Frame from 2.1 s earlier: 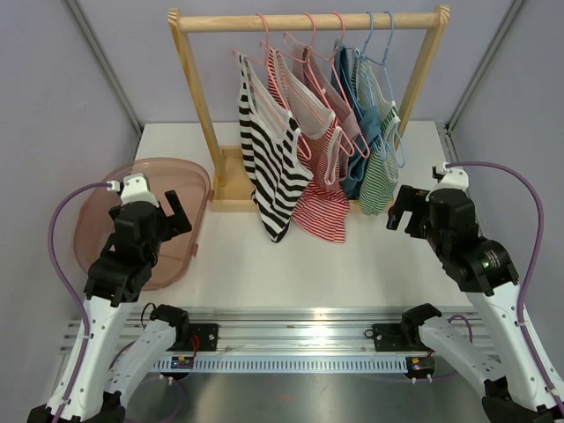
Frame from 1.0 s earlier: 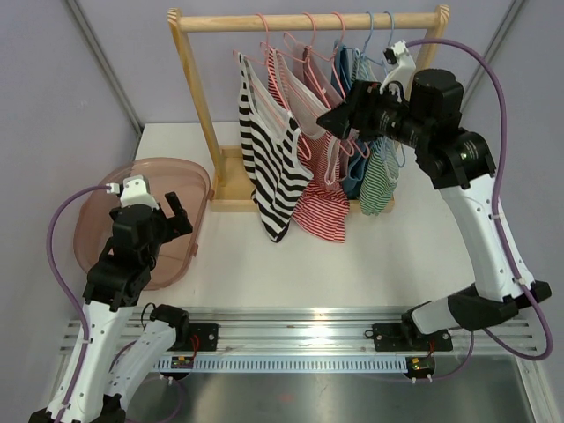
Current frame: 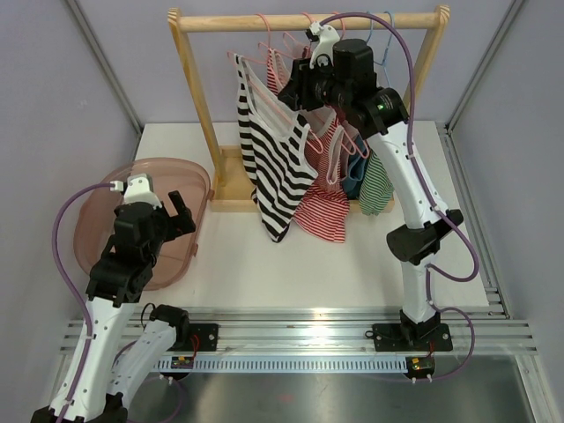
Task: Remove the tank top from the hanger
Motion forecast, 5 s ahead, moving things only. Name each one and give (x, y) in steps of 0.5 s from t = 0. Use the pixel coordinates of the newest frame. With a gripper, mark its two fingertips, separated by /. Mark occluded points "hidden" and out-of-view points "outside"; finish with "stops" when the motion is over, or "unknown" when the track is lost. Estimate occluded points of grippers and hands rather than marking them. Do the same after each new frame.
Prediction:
black-and-white striped tank top: (274, 156) (273, 155) (273, 152) (289, 159) (316, 188) (328, 209) (331, 227) (333, 243) (333, 241) (333, 241) (323, 236)
pink hanger: (274, 89) (273, 88) (275, 84) (300, 99) (340, 153) (357, 179) (360, 192) (362, 203) (363, 200) (364, 201) (357, 210)
robot's left gripper: (155, 219)/(189, 210) (157, 219)/(191, 211) (157, 219)/(191, 210) (159, 207)/(193, 198) (239, 179)/(275, 188) (273, 146)/(312, 165) (292, 147)/(312, 158) (293, 147)/(293, 147) (291, 159)/(312, 170) (304, 164)/(308, 166) (273, 149)/(273, 149)
robot's right gripper: (279, 97)/(291, 94) (278, 96)/(279, 96) (278, 87)/(278, 87) (303, 106)/(303, 106) (346, 167)/(346, 167) (385, 197)/(385, 197) (377, 203)/(377, 203) (365, 213)/(365, 213) (368, 207)/(368, 207) (367, 208)/(367, 208) (368, 221)/(368, 221)

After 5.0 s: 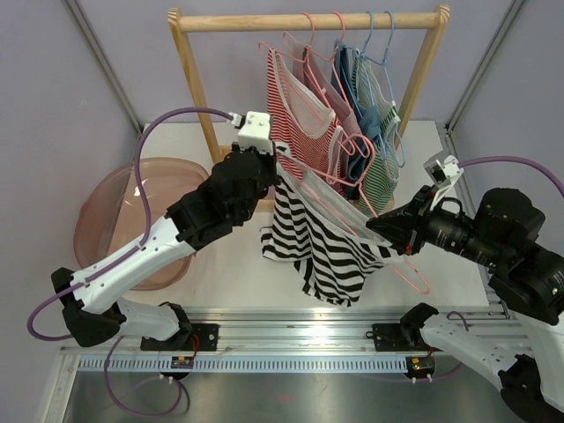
black-and-white striped tank top: (323, 236) (311, 237) (304, 253) (304, 269) (293, 276) (293, 276) (293, 276) (293, 276) (292, 276) (286, 277) (263, 263)
pink hanger: (357, 210) (337, 210) (312, 156) (321, 110) (293, 121) (273, 84) (261, 88) (259, 90) (256, 90) stops
robot's left gripper: (273, 149)/(273, 149) (249, 163)/(249, 163) (273, 207)/(273, 207) (256, 229)/(263, 231) (207, 227)/(241, 232) (195, 231)/(230, 236) (196, 232)/(231, 237) (248, 231)/(280, 243) (288, 251)/(315, 268) (305, 273)/(306, 274) (279, 248)/(280, 248)
robot's right gripper: (368, 221)/(368, 221) (360, 234)/(360, 234) (320, 189)/(320, 189) (331, 130)/(331, 130) (297, 138)/(297, 138) (269, 85)/(269, 85) (257, 101)/(267, 99) (301, 124)/(336, 115) (364, 182)/(396, 171) (370, 197)/(401, 187) (375, 196)/(406, 188)

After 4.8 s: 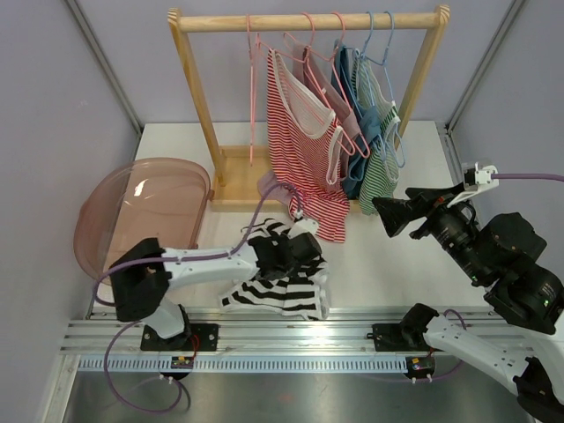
black-and-white striped tank top: (278, 277) (232, 233) (172, 221) (157, 237) (149, 240) stops
red-and-white striped tank top: (308, 154) (308, 154) (308, 154) (308, 154) (308, 154) (308, 154) (304, 156) (302, 156) (304, 154) (317, 148) (334, 162)
pink hanger: (309, 87) (309, 87) (309, 87) (309, 87) (309, 87) (309, 87) (303, 88) (299, 88) (301, 83) (322, 77) (351, 108)
robot's left gripper: (290, 262)/(290, 262) (228, 214)/(228, 214) (140, 192)/(141, 192) (128, 197)/(159, 178) (191, 217)/(222, 213) (221, 226)/(251, 231) (221, 231)/(250, 237) (221, 231)/(250, 237) (220, 229)/(249, 235) (229, 217)/(259, 226) (237, 170)/(272, 180)
robot's right gripper: (374, 197)/(405, 188) (376, 195)/(408, 187) (361, 190)/(394, 183) (339, 179)/(373, 172) (334, 121)/(366, 116) (317, 98)/(336, 93) (307, 100)/(311, 98) (306, 100)/(308, 99) (308, 93)/(308, 93) (327, 76)/(327, 76) (365, 119)/(365, 119)

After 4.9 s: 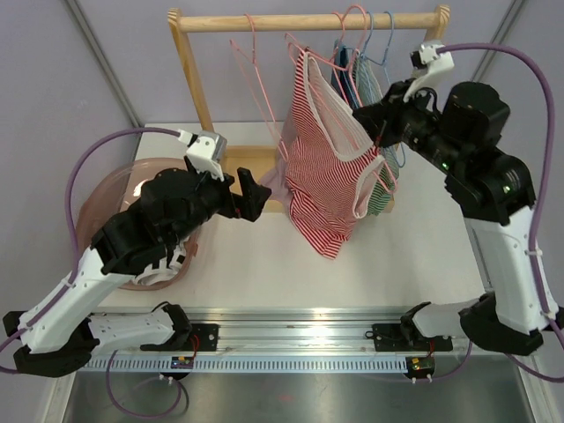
red-and-white striped tank top: (331, 158) (358, 197) (358, 223) (343, 227) (330, 228) (326, 243) (313, 270) (308, 278) stops
pink hanger: (346, 101) (386, 158) (385, 184) (371, 198) (357, 207) (340, 182) (339, 123) (317, 104) (292, 93) (283, 90) (275, 88)
robot's left gripper: (235, 178)/(270, 189) (268, 125)/(305, 144) (298, 141)/(324, 159) (294, 149)/(295, 149) (249, 150)/(249, 150) (260, 182)/(260, 182) (280, 234)/(280, 235) (233, 229)/(264, 234) (224, 228)/(258, 233) (225, 233)/(258, 240) (265, 242)/(294, 257)
robot's right gripper: (357, 111)/(357, 111) (402, 170)/(402, 170) (394, 198)/(394, 198) (382, 204)/(382, 204) (381, 220)/(381, 220) (372, 205)/(372, 205) (347, 148)/(347, 148) (342, 135)/(342, 135) (298, 100)/(298, 100) (284, 91)/(284, 91) (293, 110)/(330, 99)

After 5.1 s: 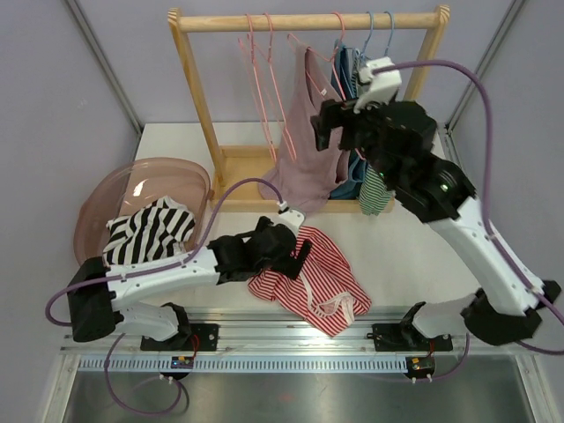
red-and-white striped tank top: (308, 278) (309, 279) (299, 274) (241, 241) (184, 211) (153, 234) (152, 238) stops
pink hanger: (332, 86) (332, 86) (332, 86) (332, 86) (332, 86) (332, 86) (332, 86) (332, 86) (331, 87) (333, 85) (340, 96)
robot's left gripper: (272, 246)/(300, 262) (288, 263)/(312, 279) (290, 272)/(291, 272) (241, 229)/(242, 229) (163, 178)/(163, 178) (111, 186)/(142, 163) (173, 202)/(204, 192) (212, 211)/(242, 213) (211, 212)/(242, 216) (210, 212)/(241, 216) (203, 205)/(234, 210)
robot's right gripper: (314, 118)/(353, 107) (341, 177)/(372, 158) (350, 192)/(379, 169) (347, 191)/(375, 169) (341, 190)/(369, 169) (342, 170)/(376, 158) (334, 140)/(370, 132) (338, 107)/(361, 102) (330, 95)/(334, 94) (330, 84)/(330, 84) (347, 105)/(347, 105)

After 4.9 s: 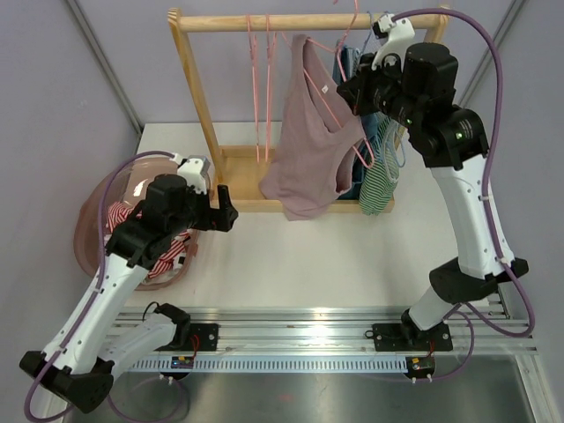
pink hanger: (255, 90) (256, 90) (255, 90) (254, 90) (255, 90) (254, 90) (256, 90) (255, 90) (252, 90) (242, 89) (243, 88)
pink hanger: (269, 88) (271, 90) (269, 90) (269, 90) (270, 90) (267, 90) (270, 90) (271, 90) (264, 90) (247, 89) (250, 88)
mauve tank top: (311, 141) (341, 174) (352, 210) (350, 223) (339, 226) (332, 232) (330, 243) (315, 258) (304, 267) stops
pink hanger: (334, 84) (358, 135) (369, 179) (369, 197) (362, 210) (355, 220) (344, 183) (357, 135) (350, 104) (343, 104) (350, 119)
robot's left gripper: (206, 208)/(237, 213) (201, 173)/(233, 181) (254, 136)/(290, 158) (299, 149)/(317, 162) (276, 151)/(276, 151) (253, 157)/(253, 157) (257, 180)/(257, 180) (273, 253)/(273, 253) (216, 230)/(250, 235) (201, 229)/(236, 236) (202, 231)/(237, 238)
robot's right gripper: (341, 89)/(341, 89) (371, 144)/(371, 144) (383, 190)/(383, 190) (384, 207)/(384, 207) (376, 216)/(376, 216) (386, 227)/(386, 227) (371, 212)/(371, 212) (359, 160)/(359, 160) (356, 113)/(356, 113) (356, 131)/(356, 131) (366, 141)/(366, 141)

